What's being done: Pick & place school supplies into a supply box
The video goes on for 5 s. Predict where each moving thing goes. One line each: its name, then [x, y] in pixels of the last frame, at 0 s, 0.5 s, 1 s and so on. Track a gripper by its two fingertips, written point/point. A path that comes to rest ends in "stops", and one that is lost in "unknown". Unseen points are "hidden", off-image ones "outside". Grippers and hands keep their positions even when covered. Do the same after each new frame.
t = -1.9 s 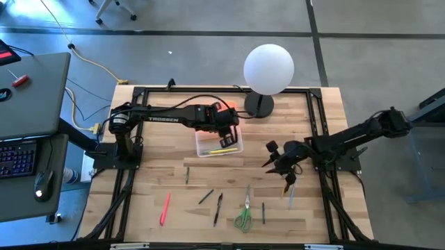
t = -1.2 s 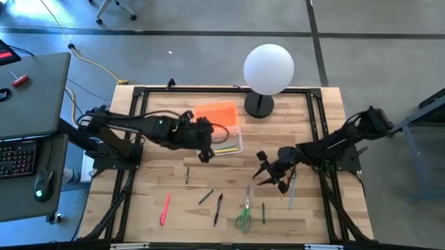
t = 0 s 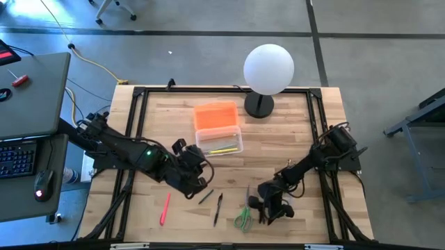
dark green crayon: [264, 213] hidden hidden hidden hidden [222, 147] stops
robot's left gripper: [204, 159]/[207, 165] [204, 160]/[207, 166] [205, 155]/[208, 161] [205, 150]/[208, 155] stops
robot's right gripper: [268, 224]/[262, 222] [262, 221]/[261, 221] [236, 186]/[236, 185] [209, 144]/[209, 144] [210, 140]/[210, 139] [212, 144]/[211, 139] [253, 169]/[252, 167] [275, 176]/[273, 172] [276, 187]/[274, 183] [273, 193]/[270, 190] [283, 201]/[281, 197]

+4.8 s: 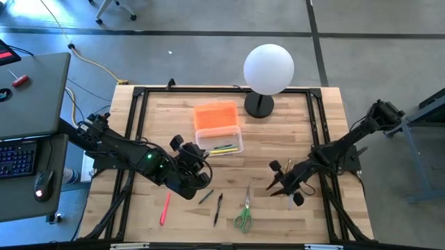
light blue pen: [293, 190] [293, 190] [294, 186] hidden hidden hidden hidden hidden hidden hidden [219, 147]
tan crayon: [287, 167] [287, 167] [287, 167] [284, 166] [281, 164] [279, 161] [275, 157] [272, 155] [270, 152] stops
orange pencil: [286, 181] [286, 181] [287, 181] [285, 178] [283, 176] stops
robot's right gripper: [269, 195]/[267, 191] [294, 206]/[291, 203] [289, 202]/[286, 199] [276, 201]/[276, 200] [257, 198]/[257, 198] [254, 194]/[254, 194] [221, 150]/[221, 150] [210, 143]/[210, 143] [203, 147]/[203, 147] [202, 149]/[201, 145] [224, 149]/[224, 146]

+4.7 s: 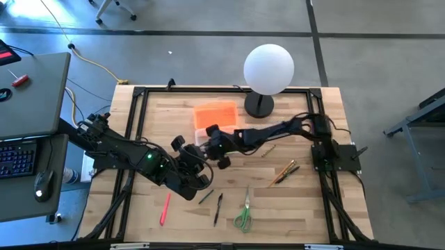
tan crayon: [268, 151] [268, 151] [268, 151] [268, 151] [268, 151] hidden hidden hidden hidden [237, 156] [237, 155]
robot's right gripper: [207, 150]/[206, 147] [242, 140]/[242, 138] [261, 156]/[260, 153] [263, 155]/[263, 152] [261, 158]/[260, 154] [258, 160]/[258, 160] [241, 156]/[241, 156] [223, 161]/[223, 161] [241, 169]/[239, 166] [241, 160]/[239, 156] [241, 165]/[238, 162]

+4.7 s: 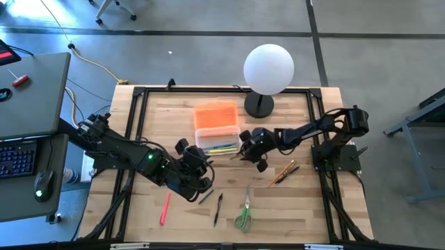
tan crayon: [237, 156] [237, 155] [237, 154] [237, 154] [238, 156] hidden hidden hidden [215, 140] stops
robot's right gripper: [239, 160]/[237, 156] [241, 159]/[239, 155] [241, 154]/[240, 151] [238, 158]/[236, 155] [238, 159]/[238, 158] [231, 153]/[231, 153] [216, 139]/[216, 139] [211, 140]/[211, 139] [225, 144]/[224, 140] [270, 169]/[268, 164] [272, 186]/[270, 181]

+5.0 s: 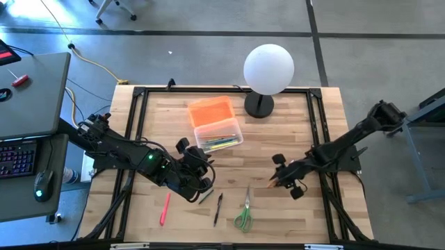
orange pencil: [281, 174] [281, 174] [281, 174] hidden hidden [263, 158] [261, 158] [261, 158] hidden hidden hidden
robot's right gripper: [272, 186]/[270, 181] [275, 180]/[273, 176] [273, 182]/[271, 178] [262, 171]/[262, 170] [254, 161]/[253, 161] [250, 165]/[249, 163] [248, 166]/[247, 163] [245, 164]/[245, 163] [237, 162]/[237, 162] [208, 153]/[208, 153] [200, 149]/[199, 149]

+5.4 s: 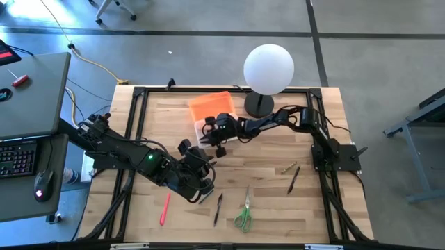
dark brown pen: [293, 180] [293, 180] [293, 180] [293, 180] [289, 179] [278, 178] [266, 176] [266, 179] [265, 182] stops
robot's right gripper: [201, 143]/[200, 141] [204, 149]/[203, 147] [249, 171]/[248, 169] [273, 167]/[272, 165] [273, 173]/[273, 171] [270, 171]/[269, 169] [284, 176]/[284, 175] [288, 175]/[288, 173] [289, 171]/[287, 167] stops

